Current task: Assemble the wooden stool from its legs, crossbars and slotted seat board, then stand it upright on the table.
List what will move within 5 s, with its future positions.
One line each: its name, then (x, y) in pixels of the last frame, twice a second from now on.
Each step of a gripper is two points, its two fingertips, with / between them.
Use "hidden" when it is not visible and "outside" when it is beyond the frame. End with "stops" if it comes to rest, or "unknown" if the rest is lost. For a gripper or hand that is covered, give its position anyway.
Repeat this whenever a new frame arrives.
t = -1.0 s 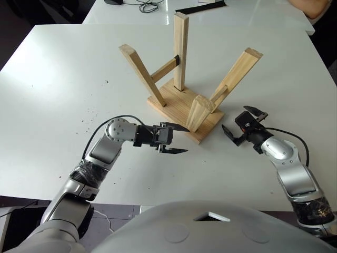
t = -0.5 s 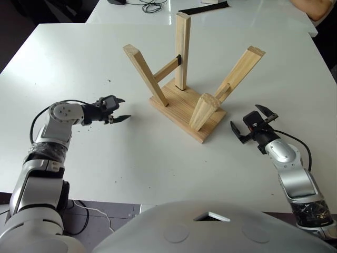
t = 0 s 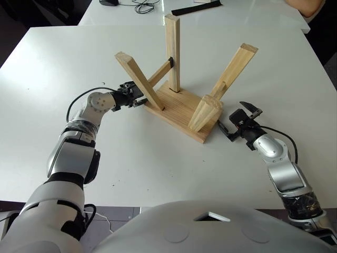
wooden stool: (184, 91) (193, 105) (187, 109) (185, 113) (183, 117) (184, 120) (187, 120) (190, 121) (195, 118) (202, 112) (204, 111)
left gripper: (143, 87)/(148, 100) (143, 116)/(150, 133) (141, 127)/(146, 143) (134, 130)/(138, 146) (125, 130)/(129, 148) (128, 132)/(131, 149) (138, 135)/(141, 150) (148, 137)/(151, 151) (143, 137)/(147, 152) (129, 135)/(134, 152) (124, 134)/(128, 145)
right gripper: (240, 102)/(217, 120) (249, 108)/(226, 128) (244, 126)/(222, 145) (248, 134)/(229, 156) (254, 139)/(238, 165) (250, 143)/(237, 167) (239, 145)/(228, 164) (228, 147)/(220, 162) (237, 151)/(230, 164) (260, 156)/(252, 171) (274, 155)/(267, 168)

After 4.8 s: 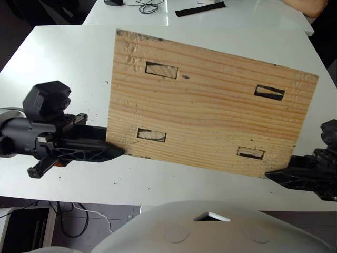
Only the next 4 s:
wooden stool: (206, 108) (201, 116) (200, 111) (195, 106) (191, 106) (192, 106) (198, 50) (198, 47) (199, 45)
left gripper: (121, 134)/(125, 152) (129, 135)/(131, 136) (134, 120)/(138, 113) (131, 113)/(130, 106) (124, 147)/(124, 144) (151, 158)/(153, 175) (171, 105)/(179, 115) (151, 92)/(164, 95) (138, 84)/(155, 83)
right gripper: (274, 159)/(265, 174) (273, 150)/(271, 159) (274, 143)/(272, 144) (266, 147)/(264, 143) (247, 158)/(243, 161) (213, 176)/(203, 193) (236, 107)/(221, 115) (252, 93)/(235, 95) (262, 85)/(244, 83)

